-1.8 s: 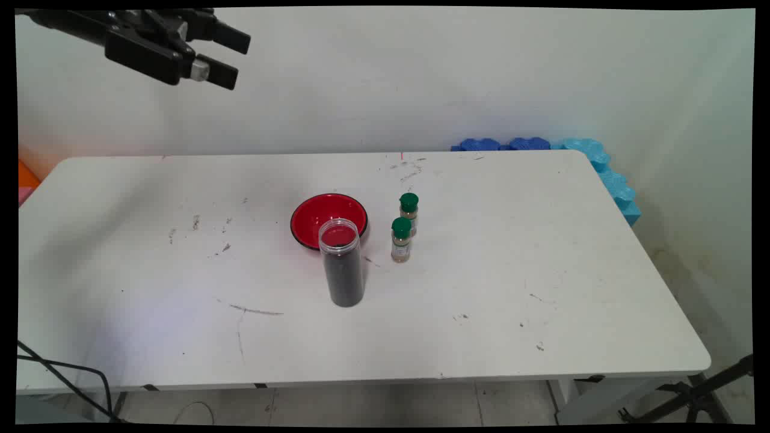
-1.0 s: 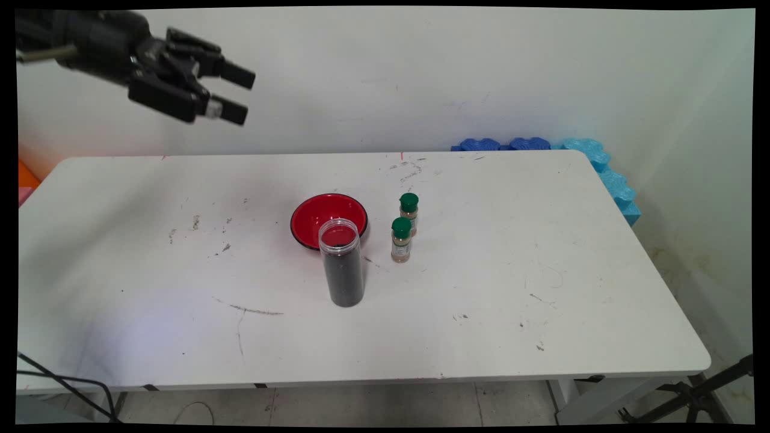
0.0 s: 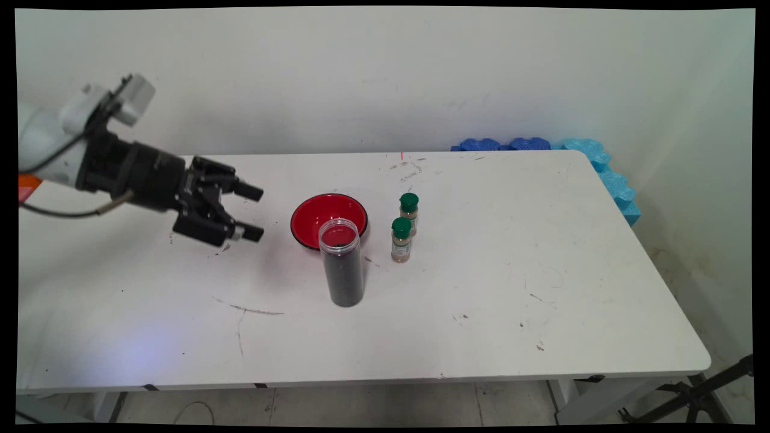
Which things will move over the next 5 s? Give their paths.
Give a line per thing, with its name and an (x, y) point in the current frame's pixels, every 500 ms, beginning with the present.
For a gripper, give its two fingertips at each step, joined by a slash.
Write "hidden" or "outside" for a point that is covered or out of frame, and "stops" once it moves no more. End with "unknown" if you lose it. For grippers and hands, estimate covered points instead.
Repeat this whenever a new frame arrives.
clear jar of dark grains: (343, 262) (343, 262) (343, 262) (343, 262) (343, 262) (344, 262) (342, 265) (337, 255) (329, 230) (322, 204) (322, 186)
black robot gripper: (262, 235)/(262, 195) (283, 257)/(280, 216) (307, 271)/(302, 229) (333, 274)/(325, 232) (346, 273)/(337, 231) (356, 268)/(348, 236) (359, 267)/(351, 242) (354, 257)/(347, 232) (346, 230)/(340, 204) (338, 203)/(333, 178) (341, 176)/(334, 157)

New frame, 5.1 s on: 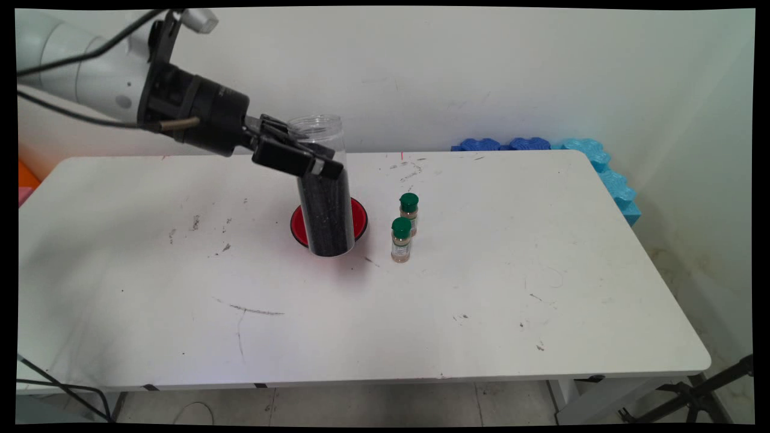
clear jar of dark grains: (322, 184) (327, 185) (332, 186) (336, 205) (341, 223) (347, 240) (356, 243) (364, 235) (366, 221) stops
black robot gripper: (342, 172)/(334, 154) (346, 166)/(336, 161) (351, 160)/(337, 168) (355, 177)/(340, 191) (358, 192)/(344, 211) (363, 205)/(348, 227) (370, 206)/(353, 234) (373, 200)/(355, 232) (373, 190)/(355, 224) stops

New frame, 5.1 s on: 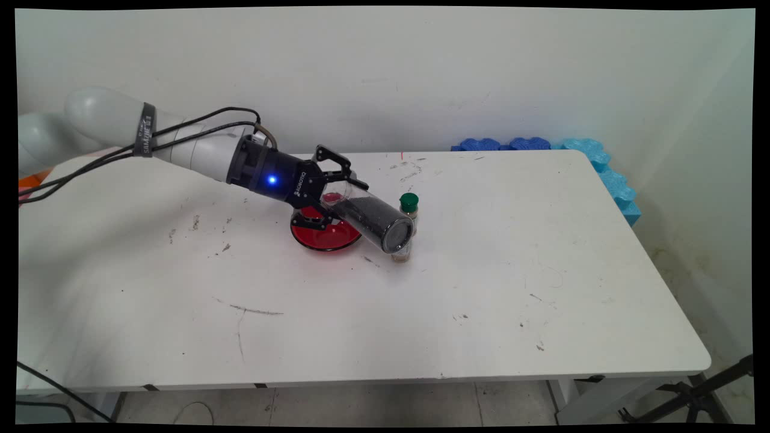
clear jar of dark grains: (367, 215) (364, 216) (359, 225) (358, 227) (360, 220) (364, 212) (366, 205) (368, 198) (370, 196) (371, 196) (367, 201)
black robot gripper: (368, 188)/(353, 224) (366, 189)/(350, 225) (361, 197)/(344, 233) (359, 200)/(343, 236) (359, 195)/(345, 232) (360, 188)/(348, 225) (361, 182)/(350, 219) (364, 177)/(352, 213) stops

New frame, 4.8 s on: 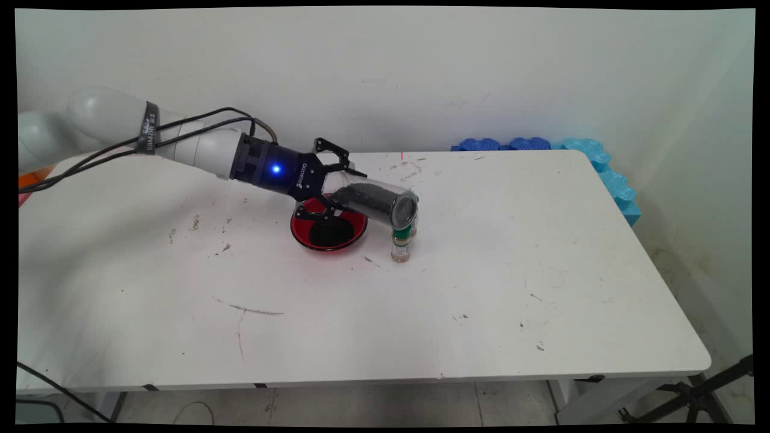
clear jar of dark grains: (371, 198) (362, 205) (355, 212) (343, 208) (331, 202) (318, 194) (316, 194) (325, 210) (335, 235) (340, 249) (343, 258)
black robot gripper: (367, 176)/(355, 210) (362, 176)/(347, 209) (359, 179)/(343, 207) (352, 178)/(337, 199) (344, 176)/(331, 190) (333, 173)/(327, 173) (333, 182)/(328, 167) (342, 208)/(338, 182) (353, 238)/(349, 209) (358, 254)/(354, 226) (360, 263)/(356, 235)

